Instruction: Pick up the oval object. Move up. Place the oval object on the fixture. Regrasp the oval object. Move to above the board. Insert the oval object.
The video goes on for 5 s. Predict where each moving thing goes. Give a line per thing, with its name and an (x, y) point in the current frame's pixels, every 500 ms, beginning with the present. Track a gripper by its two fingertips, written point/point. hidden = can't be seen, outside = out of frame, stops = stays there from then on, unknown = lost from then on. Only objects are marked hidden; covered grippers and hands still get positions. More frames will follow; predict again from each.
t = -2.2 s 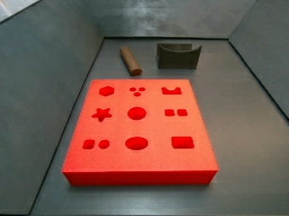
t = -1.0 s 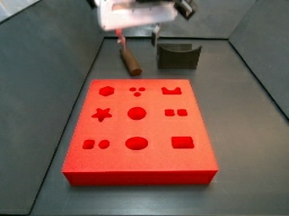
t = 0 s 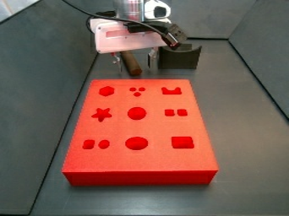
brown oval peg: (131, 61) (131, 61) (129, 61) (129, 61) (128, 61) (127, 57) (126, 47) (129, 32) (131, 16) (133, 0) hidden
gripper: (149, 68)/(123, 72) (144, 69)/(118, 74) (144, 70)/(118, 74) (137, 70)/(126, 72) (137, 70)/(125, 71) (137, 69)/(125, 70) (136, 57)/(124, 59) (137, 41)/(124, 43) (136, 22)/(122, 24) outside/(129, 0) outside

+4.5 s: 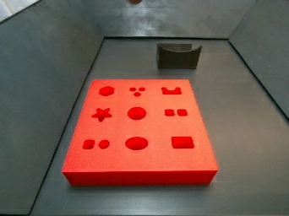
brown oval peg: (133, 0) hidden hidden (180, 0) (180, 3) (180, 8) (180, 14) (179, 26) (178, 43) (178, 49) (178, 49)
gripper: outside/(129, 0) outside outside outside (194, 9)/(179, 10) (194, 9)/(179, 10) (194, 9)/(178, 8) (191, 22)/(176, 21) (188, 43)/(175, 43) (199, 39)/(168, 38) (205, 12)/(172, 11)

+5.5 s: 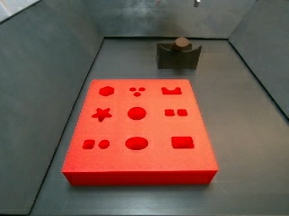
gripper: (195, 5)/(161, 4) (177, 4)/(142, 3) (158, 28)/(126, 25) (154, 49)/(129, 41) (152, 52)/(133, 37) (150, 53)/(138, 31) (146, 52)/(143, 24) (141, 52)/(144, 23) (140, 52)/(143, 23) (147, 51)/(147, 22) (162, 52)/(161, 22)

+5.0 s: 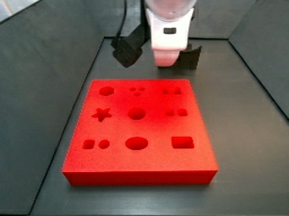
brown oval peg: hidden hidden hidden (187, 36) (195, 13) (200, 1) hidden hidden (128, 0) (128, 0) (136, 2)
gripper: (162, 52)/(161, 22) (172, 52)/(173, 23) (180, 52)/(181, 23) (187, 35)/(188, 22) (203, 11)/outside outside outside outside outside outside outside

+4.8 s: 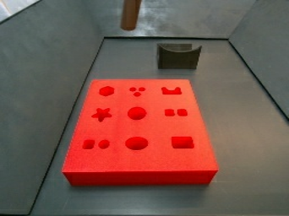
brown oval peg: (132, 1) (142, 4) (142, 16) (140, 30) (133, 38) (127, 47) (128, 52) (134, 58) (137, 70) (136, 88) (138, 102)
gripper: outside outside outside outside outside (144, 7)/outside (138, 20)/(129, 6) (143, 30)/(142, 18) (139, 61)/(139, 47) (138, 91)/(139, 75) (145, 93)/(144, 77)

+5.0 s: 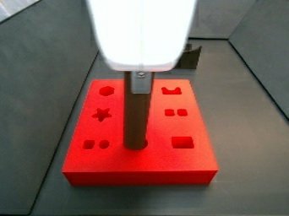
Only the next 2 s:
brown oval peg: (138, 102) (147, 105) (144, 104) (141, 100) (139, 96)
red board with shaped holes: (140, 129) (144, 129) (143, 127) (142, 120) (142, 113)
gripper: (145, 93)/(144, 77) (157, 94)/(155, 79) (141, 100)/(142, 84) (142, 84)/(143, 70) (141, 87)/(141, 74)

